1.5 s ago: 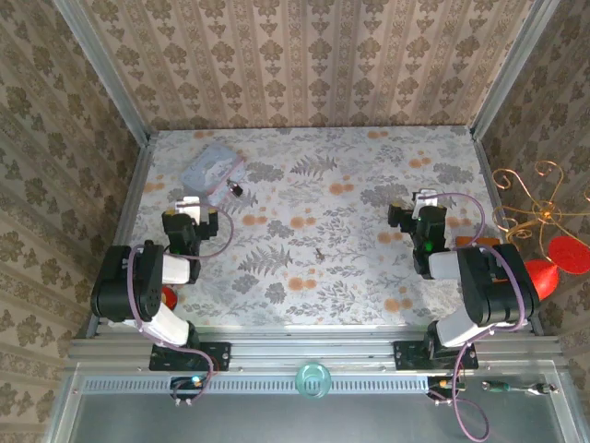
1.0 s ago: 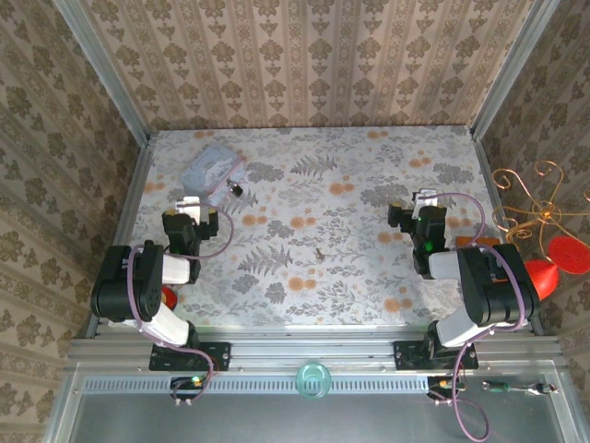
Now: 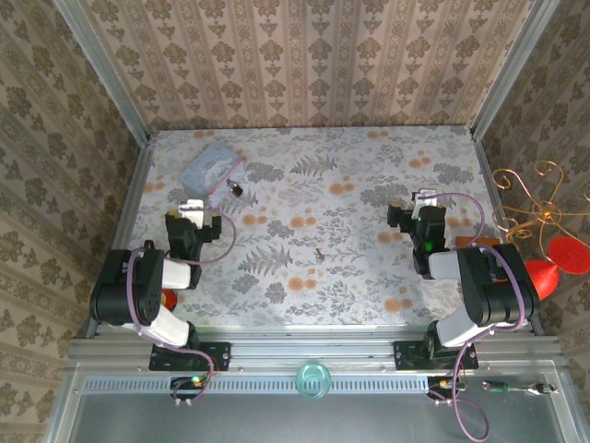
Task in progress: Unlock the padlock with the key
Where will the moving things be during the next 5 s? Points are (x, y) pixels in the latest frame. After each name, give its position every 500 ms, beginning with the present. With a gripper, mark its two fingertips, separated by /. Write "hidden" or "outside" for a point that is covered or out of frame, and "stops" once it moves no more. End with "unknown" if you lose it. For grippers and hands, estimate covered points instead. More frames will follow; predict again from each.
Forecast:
robot's left gripper: (181, 211)/(213, 212) (167, 188)/(206, 185) (142, 232)/(176, 216) (174, 243)/(208, 235) (180, 246)/(214, 239) stops
robot's right gripper: (397, 204)/(429, 206) (386, 203)/(418, 199) (390, 160)/(419, 170) (335, 193)/(366, 199) (337, 229)/(364, 235) (329, 252)/(347, 256) (321, 259)/(331, 261) (315, 256)/(323, 258) (319, 255)/(328, 256) (321, 253)/(330, 253) (328, 252)/(329, 252)

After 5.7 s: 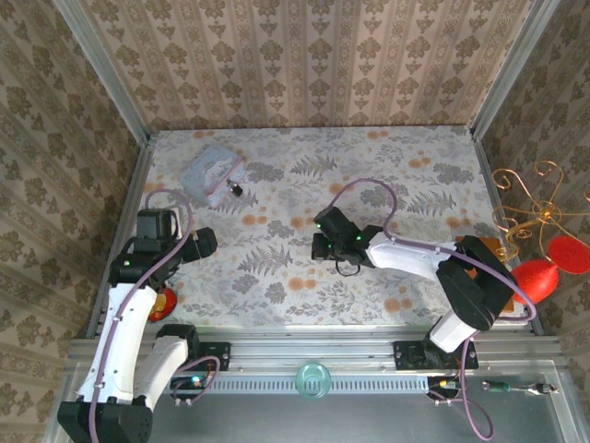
small metal key: hidden hidden hidden (298, 221) (294, 231) (295, 230) (295, 226) (297, 226) (305, 242) (312, 257) (308, 255)
robot's left gripper: (176, 248)/(209, 239) (218, 250)/(239, 243) (266, 229)/(282, 240) (286, 227)/(295, 239) (294, 234)/(300, 245) (300, 236)/(301, 237) (291, 221)/(292, 222) (298, 243)/(299, 243) (304, 257)/(304, 258) (301, 260)/(301, 261) (298, 260)/(298, 260)
robot's right gripper: (318, 247)/(318, 247) (298, 241)/(299, 241) (297, 216)/(298, 216) (303, 220)/(303, 220) (299, 229)/(300, 229) (299, 228)/(299, 228) (308, 218)/(316, 215) (320, 249)/(324, 238) (310, 262)/(312, 252) stops

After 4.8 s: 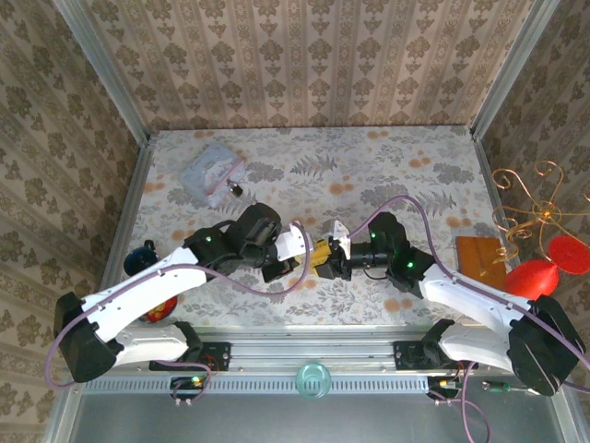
small metal key: (310, 256) (306, 255) (306, 259) (305, 259) (304, 259) (303, 246) (301, 243) (299, 244) (299, 248) stops
robot's left gripper: (299, 260)/(299, 261) (296, 258)/(297, 259) (296, 262)/(296, 262) (298, 262)/(298, 263) (298, 262)/(298, 263) (292, 241)/(297, 252) (297, 241)/(301, 252) (288, 236)/(294, 251) (296, 246)/(298, 251) (295, 249)/(296, 250) (292, 252)/(292, 253)
robot's right gripper: (308, 263)/(309, 254) (308, 262)/(310, 251) (307, 259)/(310, 249) (305, 264)/(307, 256) (305, 261)/(306, 261) (308, 247)/(309, 246) (305, 242)/(305, 241) (307, 245)/(307, 244) (303, 251)/(303, 250) (301, 251)/(301, 250) (304, 255)/(307, 246)

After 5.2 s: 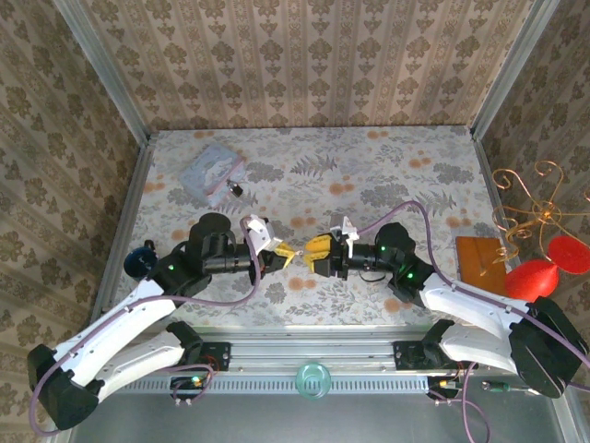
small metal key: (298, 253) (298, 257) (298, 262) (308, 246) (328, 235) (336, 239) (340, 245) (341, 248) (341, 247) (341, 246) (345, 245)
clear plastic zip bag: (213, 174) (213, 174) (213, 174) (213, 174) (213, 174) (213, 174) (213, 174) (213, 173) (214, 173) (220, 179) (243, 197)
robot's left gripper: (293, 253)/(293, 254) (295, 257)/(295, 258) (296, 262)/(296, 263) (281, 237)/(288, 252) (216, 200)/(239, 195) (228, 195)/(247, 185) (228, 196)/(243, 185) (226, 195)/(240, 185) (232, 190)/(240, 185) (229, 200)/(236, 196) (254, 228)/(262, 225)
robot's right gripper: (304, 258)/(306, 248) (302, 263)/(303, 256) (300, 265)/(301, 265) (307, 249)/(308, 248) (334, 236)/(334, 236) (343, 244)/(344, 244) (346, 251)/(347, 250) (343, 253)/(344, 253) (344, 252)/(344, 251) (344, 251)/(345, 251) (349, 250)/(350, 250)

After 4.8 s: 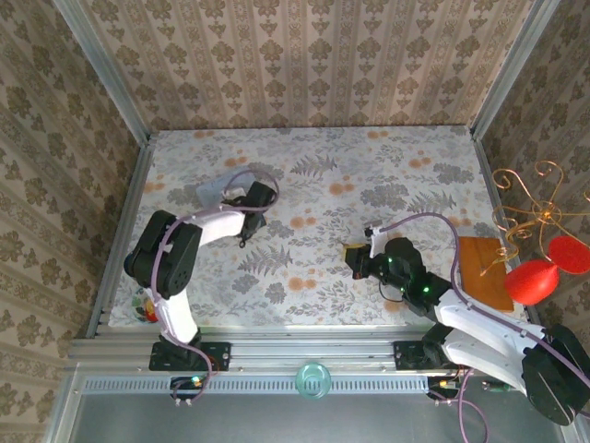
small metal key: (342, 244) (352, 247) (355, 251) (355, 254) (350, 258) (349, 259) (349, 259) (348, 258) (344, 257) (333, 254) (322, 252)
small black padlock: hidden hidden hidden (295, 234) (293, 232) (282, 221) (282, 221) (283, 221) (284, 221) (292, 228) (297, 232)
clear plastic zip bag: (230, 192) (269, 208) (276, 209) (278, 209) (278, 205) (273, 197) (273, 195) (274, 194) (275, 194) (284, 205) (289, 211)
robot's left gripper: (239, 223)/(247, 219) (283, 238)/(291, 238) (287, 246)/(302, 247) (283, 255)/(303, 259) (280, 241)/(298, 243) (270, 227)/(285, 227) (274, 227)/(286, 226) (280, 219)/(288, 217) (285, 220)/(288, 219) (296, 234)/(298, 233) (298, 239)/(300, 238)
robot's right gripper: (345, 249)/(345, 248) (355, 255)/(355, 255) (358, 259)/(359, 259) (357, 261)/(358, 261) (351, 264)/(352, 264) (351, 266)/(351, 266) (351, 266)/(351, 267) (351, 265)/(351, 265) (347, 265)/(348, 265) (336, 260)/(336, 260) (324, 258)/(324, 259)

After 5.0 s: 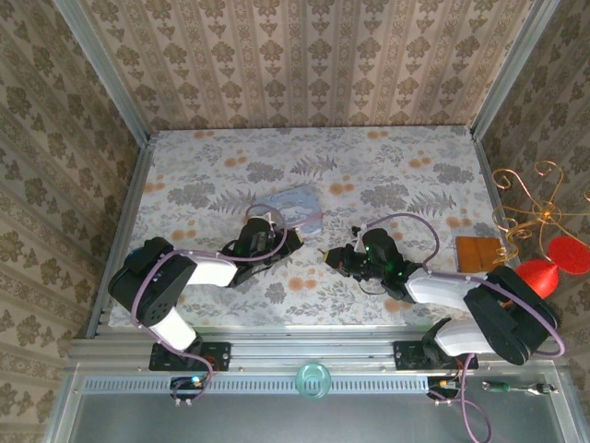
small metal key: (322, 252) (314, 253) (310, 252) (308, 251) (310, 247) (311, 245) (312, 243) stops
robot's right gripper: (324, 259)/(324, 259) (317, 259)/(317, 259) (313, 257)/(313, 258) (312, 257)/(312, 257) (314, 253)/(314, 253) (314, 251)/(315, 251) (316, 249)/(316, 250) (316, 249)/(316, 250) (317, 247)/(317, 247) stops

